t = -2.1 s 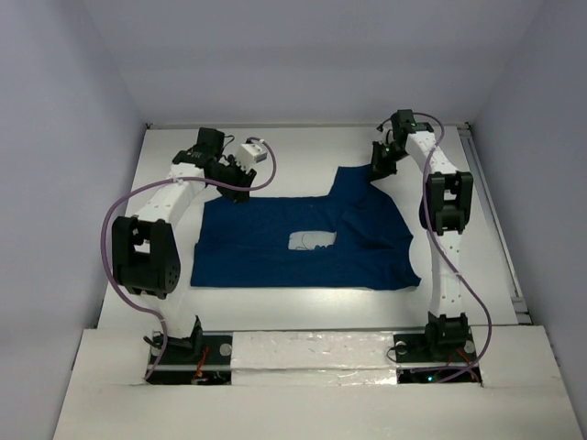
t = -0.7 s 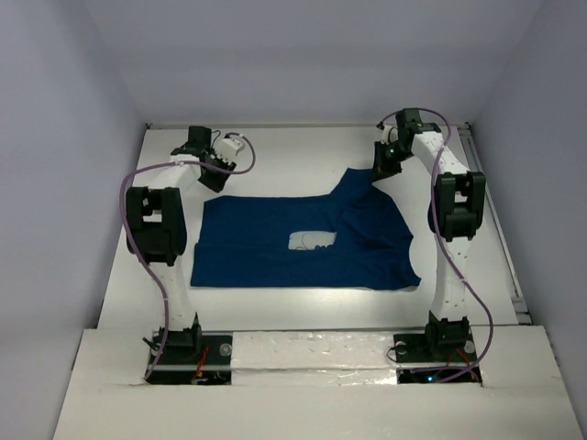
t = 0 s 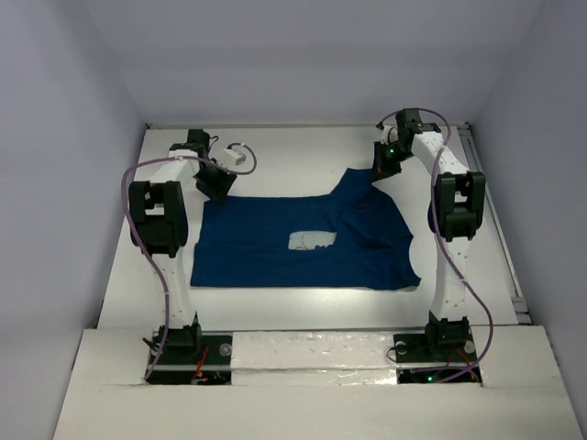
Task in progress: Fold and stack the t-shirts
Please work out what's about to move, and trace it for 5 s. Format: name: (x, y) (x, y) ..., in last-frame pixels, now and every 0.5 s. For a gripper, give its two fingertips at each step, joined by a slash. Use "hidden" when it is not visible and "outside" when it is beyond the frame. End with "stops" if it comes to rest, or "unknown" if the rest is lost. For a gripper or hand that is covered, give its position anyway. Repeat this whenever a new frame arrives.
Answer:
dark blue t-shirt: (310, 238) (310, 238) (310, 238) (310, 234) (310, 238) (310, 243) (309, 247) (309, 250) stops
robot's left gripper: (217, 197)/(225, 203) (220, 201)/(221, 202) (221, 197)/(222, 199) (221, 189)/(222, 190) (218, 198)/(219, 199) (218, 208)/(219, 210) (215, 215)/(217, 216) (212, 214)/(214, 216) (217, 227)/(219, 228) (210, 225)/(212, 226) (210, 228)/(212, 229)
robot's right gripper: (369, 181)/(369, 181) (369, 183)/(369, 183) (371, 182)/(371, 182) (378, 171)/(378, 171) (383, 188)/(383, 188) (372, 204)/(372, 204) (372, 219)/(372, 219) (377, 240)/(377, 240) (373, 259)/(373, 259) (373, 272)/(374, 272) (374, 275)/(377, 271)

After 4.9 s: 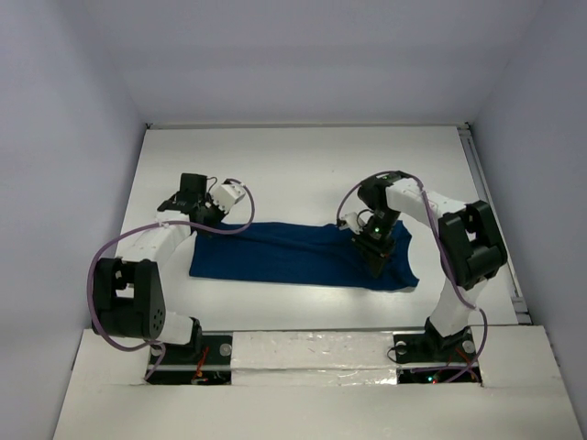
robot's left gripper: (211, 226)/(212, 228) (211, 231)/(213, 232) (206, 243)/(210, 248) (211, 230)/(219, 239) (216, 234)/(223, 241) (215, 217)/(223, 226) (211, 231)/(218, 238) (201, 232)/(209, 236) (207, 229)/(214, 232) (208, 231)/(215, 234) (211, 231)/(213, 232)
robot's right gripper: (374, 277)/(377, 273) (366, 248)/(369, 244) (370, 262)/(373, 259) (372, 267)/(375, 264) (373, 269)/(375, 266) stops

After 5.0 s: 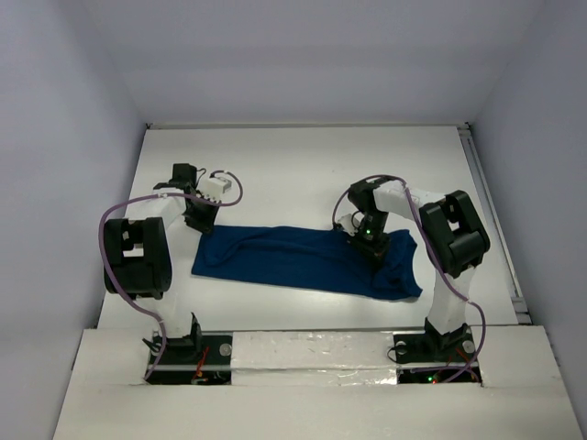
dark blue t-shirt: (310, 259) (309, 258) (309, 256) (309, 253) (309, 252) (309, 252) (308, 249) (302, 242) (291, 235) stops
robot's left gripper: (211, 231)/(213, 232) (207, 217)/(209, 218) (212, 212)/(214, 213) (205, 204)/(212, 206) (216, 191)/(223, 195) (233, 219)/(236, 222) (230, 228)/(233, 230) (221, 230)/(224, 232) (224, 256)/(226, 258) (234, 261)/(235, 263) (240, 245)/(241, 246)
robot's right gripper: (373, 271)/(375, 269) (374, 271)/(375, 269) (374, 271)/(375, 269) (373, 272)/(377, 267) (374, 259)/(380, 253) (382, 256)/(384, 253) (379, 250)/(380, 249) (371, 231)/(372, 230) (358, 201)/(359, 201) (348, 175)/(350, 174) (354, 203)/(354, 203)

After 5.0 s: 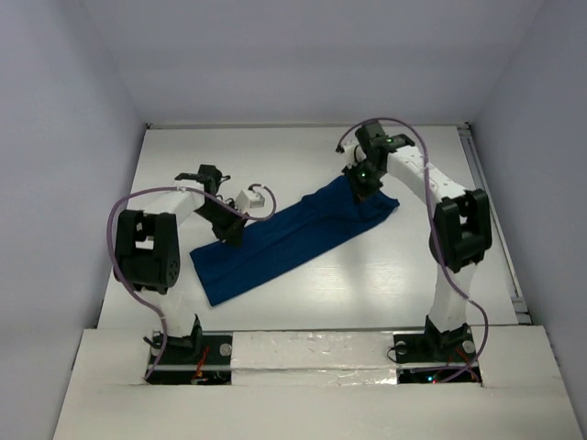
dark blue t-shirt: (290, 237) (290, 237) (289, 239) (292, 241) (296, 242) (296, 242) (296, 242) (296, 242) (288, 231) (277, 217) (276, 215)
robot's left gripper: (240, 245)/(241, 246) (238, 252)/(239, 253) (239, 258)/(240, 260) (271, 284)/(271, 285) (297, 263)/(297, 264) (316, 211)/(316, 212) (330, 184)/(331, 186) (329, 186)/(330, 187) (308, 169)/(310, 169) (276, 157)/(280, 158) (278, 121)/(284, 124)
robot's right gripper: (354, 203)/(354, 203) (351, 221)/(351, 221) (341, 206)/(341, 206) (330, 187)/(330, 187) (333, 194)/(333, 194) (349, 187)/(349, 187) (391, 163)/(391, 163) (384, 169)/(384, 169) (381, 171)/(381, 171) (371, 179)/(372, 178) (306, 245)/(310, 234)

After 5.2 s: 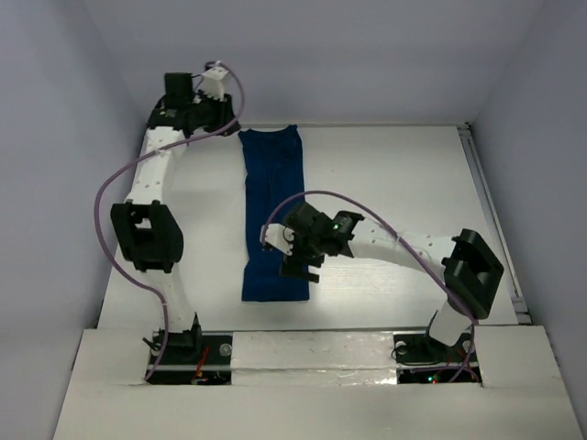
robot's left gripper: (235, 124)/(242, 127) (213, 177)/(221, 181) (213, 191)/(221, 196) (206, 191)/(214, 196) (201, 189)/(209, 193) (201, 188)/(210, 192) (201, 192)/(210, 196) (197, 188)/(206, 192) (198, 187)/(207, 191) (203, 186)/(212, 190) (205, 186)/(214, 191)
robot's right gripper: (302, 274)/(306, 243) (296, 242)/(305, 209) (269, 245)/(278, 213) (283, 310)/(282, 279) (274, 309)/(273, 279) (272, 305)/(271, 278) (265, 306)/(265, 287) (264, 299)/(264, 292) (269, 295)/(269, 295) (286, 297)/(286, 297) (286, 293)/(286, 293)

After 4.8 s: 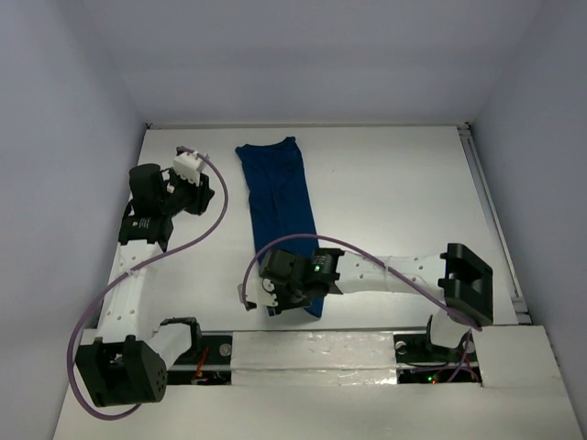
dark blue t-shirt: (282, 225) (282, 215) (281, 205) (278, 199) stops
robot's left gripper: (205, 186)/(213, 191) (205, 186)/(214, 191) (188, 179)/(198, 182) (184, 176)/(193, 179) (186, 176)/(196, 179) (188, 177)/(198, 180) stops
robot's right gripper: (288, 302)/(288, 302) (280, 264)/(280, 264) (277, 231)/(277, 231) (265, 204)/(265, 204) (268, 185)/(268, 185) (271, 206)/(277, 187) (279, 213)/(287, 194) (280, 224)/(286, 206) (281, 222)/(287, 205) (281, 216)/(286, 200) (283, 213)/(283, 213)

